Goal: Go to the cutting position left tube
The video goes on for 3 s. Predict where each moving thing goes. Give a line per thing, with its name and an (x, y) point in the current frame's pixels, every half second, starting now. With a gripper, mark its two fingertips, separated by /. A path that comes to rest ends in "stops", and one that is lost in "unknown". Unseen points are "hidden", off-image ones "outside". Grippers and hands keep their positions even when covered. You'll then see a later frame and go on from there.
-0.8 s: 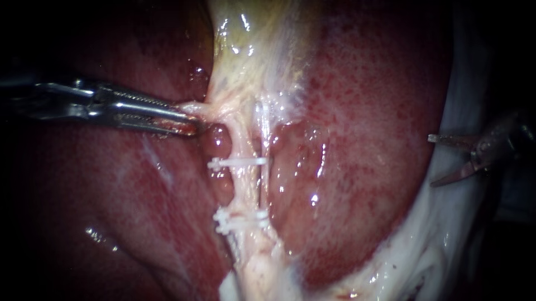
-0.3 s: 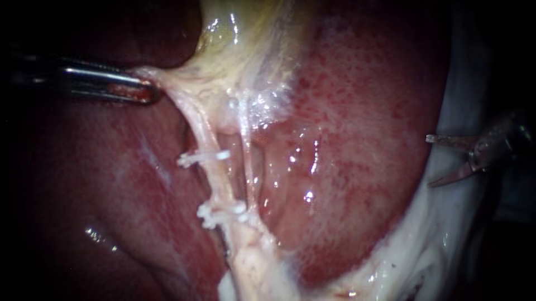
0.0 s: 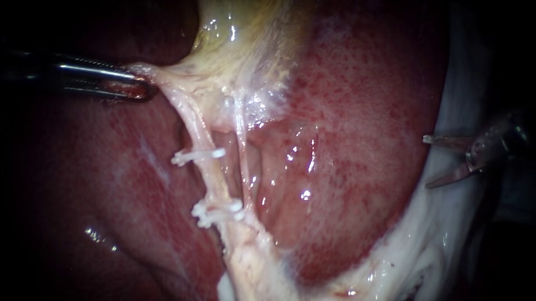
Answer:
thick pale duct with white clips: (208, 162) (209, 163) (209, 164) (209, 164) (208, 164) (205, 166) (198, 170)
right gripper: (423, 140)/(426, 186) (332, 153)/(331, 207) (249, 155)/(247, 202) (236, 166)/(237, 210) (209, 174)/(212, 214) (168, 175)/(171, 213) (148, 178)/(152, 217)

